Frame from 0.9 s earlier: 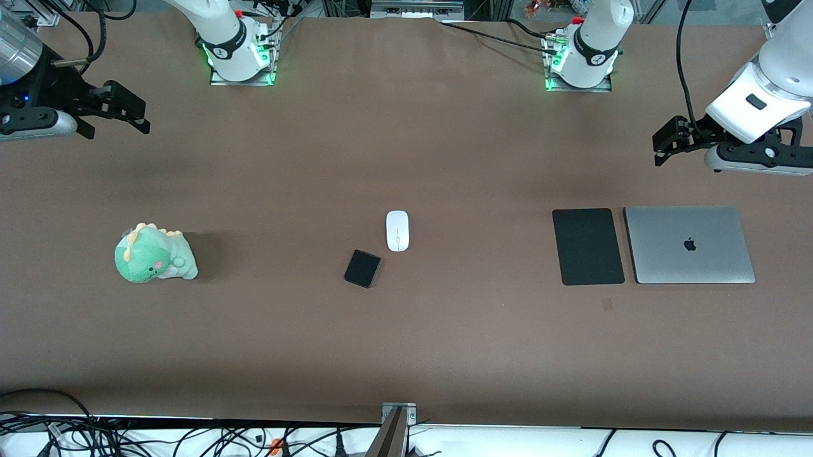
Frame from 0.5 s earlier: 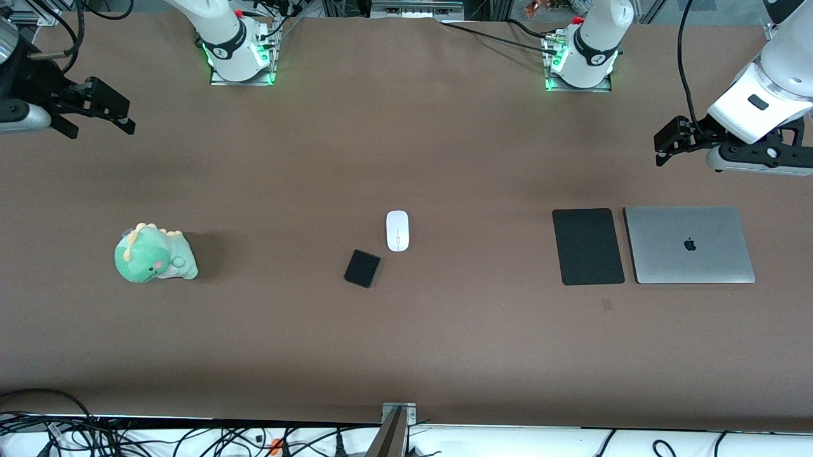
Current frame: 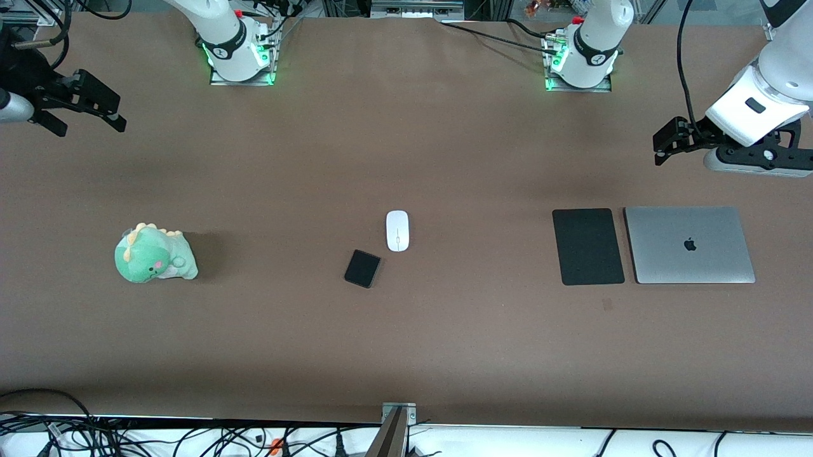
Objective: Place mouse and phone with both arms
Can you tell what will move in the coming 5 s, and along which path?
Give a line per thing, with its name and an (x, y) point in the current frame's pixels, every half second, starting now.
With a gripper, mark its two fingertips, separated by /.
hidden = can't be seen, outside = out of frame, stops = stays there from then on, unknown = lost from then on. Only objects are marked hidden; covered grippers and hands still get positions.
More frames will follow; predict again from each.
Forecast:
white computer mouse: (398, 230) (398, 230) (398, 230) (398, 230) (398, 230) (398, 230) (398, 230) hidden hidden hidden (601, 257)
robot's left gripper: (658, 161)/(711, 165) (653, 161)/(705, 167) (572, 166)/(618, 178) (448, 210)/(487, 214) (393, 222)/(426, 224) (382, 232)/(414, 234) (379, 231)/(409, 233) (403, 251)/(425, 250) (498, 275)/(524, 273) (573, 275)/(597, 275) (586, 261)/(607, 262)
robot's right gripper: (67, 132)/(121, 128) (43, 129)/(102, 128) (43, 130)/(102, 129) (43, 130)/(102, 129) (43, 130)/(102, 129) (43, 130)/(102, 129) (43, 130)/(102, 129) (41, 129)/(100, 128) (65, 134)/(121, 131) (151, 167)/(201, 164) (281, 217)/(321, 224)

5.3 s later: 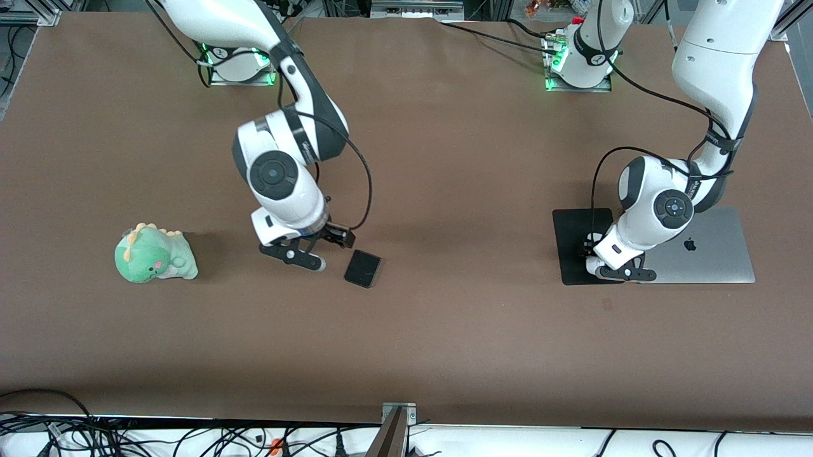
small black phone: (362, 268) (362, 268) (362, 268) (361, 269) (355, 272) (316, 280) (255, 281) (228, 276) (232, 273) stops
robot's left gripper: (582, 257)/(608, 259) (586, 259)/(622, 263) (624, 223)/(668, 227) (660, 190)/(712, 194) stops
robot's right gripper: (307, 233)/(343, 245) (343, 254)/(373, 267) (349, 254)/(379, 267) (348, 259)/(378, 272) (348, 265)/(372, 274) (309, 274)/(336, 280) (225, 279)/(254, 279) (215, 273)/(243, 273) (215, 271)/(246, 271) (206, 279)/(241, 278) (164, 252)/(207, 249)

